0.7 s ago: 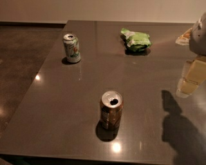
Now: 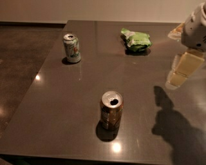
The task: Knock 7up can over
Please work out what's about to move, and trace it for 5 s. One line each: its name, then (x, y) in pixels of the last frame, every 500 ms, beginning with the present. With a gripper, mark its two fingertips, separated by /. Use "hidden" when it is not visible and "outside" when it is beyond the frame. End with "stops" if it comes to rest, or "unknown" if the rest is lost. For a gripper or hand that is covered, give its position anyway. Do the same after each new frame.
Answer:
robot gripper: (170, 87)/(169, 35) (145, 77)/(151, 31) (126, 70)/(138, 29) (111, 65)/(128, 30) (98, 63)/(118, 30) (88, 63)/(108, 32) (77, 63)/(97, 34) (68, 62)/(89, 35) (64, 61)/(84, 35) (62, 59)/(80, 36) (62, 56)/(77, 39)

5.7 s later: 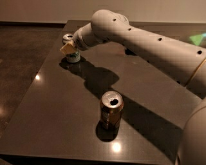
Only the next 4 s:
white and green 7up can: (71, 48) (72, 42) (75, 39) (80, 39) (86, 45) (92, 51) (95, 55) (95, 58) (79, 58)
robot gripper: (62, 51)/(72, 43) (63, 45)/(73, 37) (65, 42)/(76, 33) (70, 42)/(80, 34) (77, 48)/(86, 40) (84, 55)/(92, 46) (87, 60)/(95, 51) (87, 62)/(95, 53) (80, 69)/(98, 46)

